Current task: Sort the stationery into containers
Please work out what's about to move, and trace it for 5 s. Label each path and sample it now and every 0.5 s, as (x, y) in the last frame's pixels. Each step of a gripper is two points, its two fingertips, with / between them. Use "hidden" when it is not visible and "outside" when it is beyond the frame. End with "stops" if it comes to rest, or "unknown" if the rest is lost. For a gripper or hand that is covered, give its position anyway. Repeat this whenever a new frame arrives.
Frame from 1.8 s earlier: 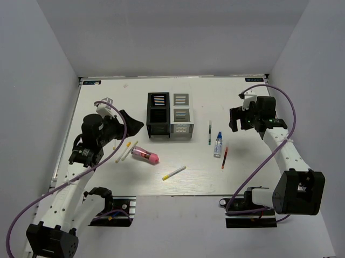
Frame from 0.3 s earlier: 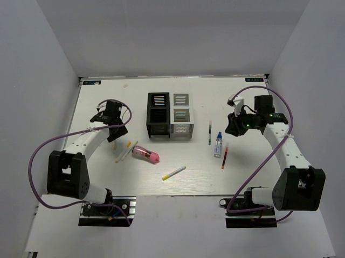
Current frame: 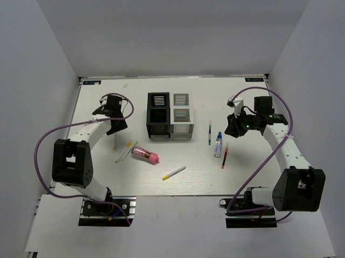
white marker with golden cap: (114, 140) (114, 140) (116, 141) (119, 119) (133, 89) (152, 83) (160, 87) hidden hidden (162, 99) (162, 99)
robot's left gripper: (113, 132)/(122, 129) (111, 136)/(119, 134) (116, 137)/(117, 137) (118, 123)/(119, 123) (133, 80)/(134, 80) (154, 82)/(155, 82) (160, 85)/(161, 86) (157, 94)/(160, 94) (151, 90)/(165, 91) (126, 102)/(142, 99) (107, 144)/(123, 136)
robot's right gripper: (225, 132)/(228, 129) (225, 133)/(229, 129) (224, 134)/(228, 129) (224, 135)/(224, 135) (220, 138)/(220, 138) (217, 139)/(217, 139) (217, 140)/(217, 139) (216, 141)/(217, 138) (209, 152)/(209, 140) (191, 173)/(185, 163) (177, 178)/(172, 168)

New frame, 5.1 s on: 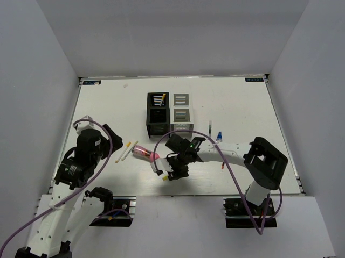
white marker with bright yellow cap: (174, 173) (174, 173) (175, 175) (173, 158) (166, 130) (155, 88) (151, 91) (154, 97) (155, 102) stops
robot's left gripper: (105, 147)/(121, 138) (103, 152)/(118, 143) (102, 154)/(117, 144) (104, 154)/(119, 144) (112, 152)/(123, 146) (115, 148)/(124, 145) (115, 149)/(125, 145) (117, 146)/(127, 143) (121, 145)/(127, 144) (124, 148)/(129, 147) (128, 146)/(128, 146)
robot's right gripper: (176, 178)/(172, 169) (173, 176)/(170, 169) (173, 179)/(171, 176) (174, 174)/(173, 173) (162, 129)/(163, 128) (152, 86)/(152, 85) (149, 88)/(149, 87) (153, 94)/(154, 90) (161, 88)/(161, 88) (185, 117)/(186, 111) (188, 127)/(189, 121)

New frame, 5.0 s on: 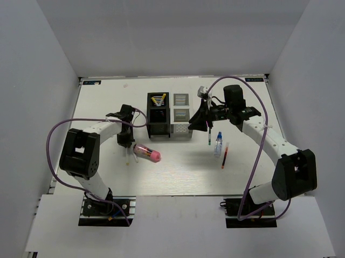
white marker with orange-yellow cap: (127, 154) (122, 135) (113, 101) (97, 90) (89, 94) (86, 95) (86, 95) (86, 95) hidden hidden hidden
robot's left gripper: (128, 146)/(128, 146) (127, 124)/(127, 124) (144, 81)/(144, 81) (146, 82)/(146, 82) (143, 87)/(143, 87) (126, 95)/(139, 91) (102, 96)/(107, 92) (88, 95)/(94, 89) (88, 98)/(92, 95) (95, 106)/(103, 101) (95, 107)/(107, 103)
robot's right gripper: (188, 127)/(189, 121) (191, 136)/(192, 124) (193, 134)/(193, 134) (194, 138)/(194, 138) (194, 139)/(194, 137) (193, 142)/(196, 129) (195, 135)/(195, 133) (193, 138)/(195, 133) (193, 139)/(195, 135) (193, 137)/(195, 133) (194, 135)/(196, 130)

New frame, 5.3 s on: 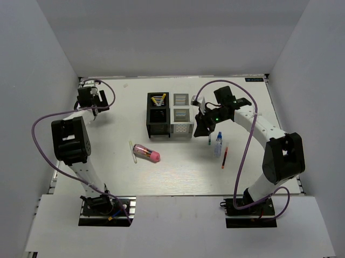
robot's left gripper: (91, 108)/(105, 105) (90, 103)/(105, 100) (95, 81)/(106, 76) (90, 95)/(99, 89) (83, 87)/(91, 82) (81, 84)/(89, 80) (86, 92)/(93, 88) stops
robot's right gripper: (194, 135)/(196, 130) (194, 136)/(197, 130) (194, 138)/(197, 132) (194, 138)/(197, 132) (196, 142)/(199, 136) (198, 140)/(201, 135) (198, 140)/(201, 134) (199, 139)/(202, 134) (200, 139)/(203, 134) stops

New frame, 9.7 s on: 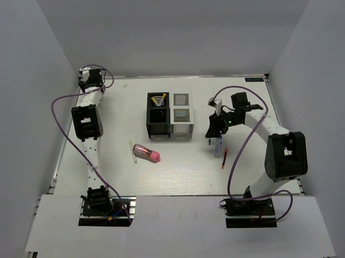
white marker with orange-yellow cap: hidden hidden (86, 95) (86, 95) hidden (104, 108) (104, 103) (110, 91) (128, 91) (144, 91) (149, 85)
robot's left gripper: (86, 97)/(93, 93) (85, 97)/(92, 94) (87, 96)/(92, 94) (89, 97)/(93, 94) (91, 98)/(92, 97) (99, 103)/(100, 103) (106, 110)/(106, 110) (104, 95)/(105, 95) (127, 100)/(128, 100) (144, 91)/(145, 91) (146, 92)/(147, 91)
robot's right gripper: (206, 136)/(210, 132) (207, 136)/(210, 132) (207, 134)/(211, 130) (208, 134)/(211, 130) (208, 133)/(212, 129) (208, 128)/(212, 124) (209, 126)/(212, 122) (207, 125)/(211, 120) (204, 127)/(207, 121) (203, 129)/(206, 124) (204, 130)/(207, 124)

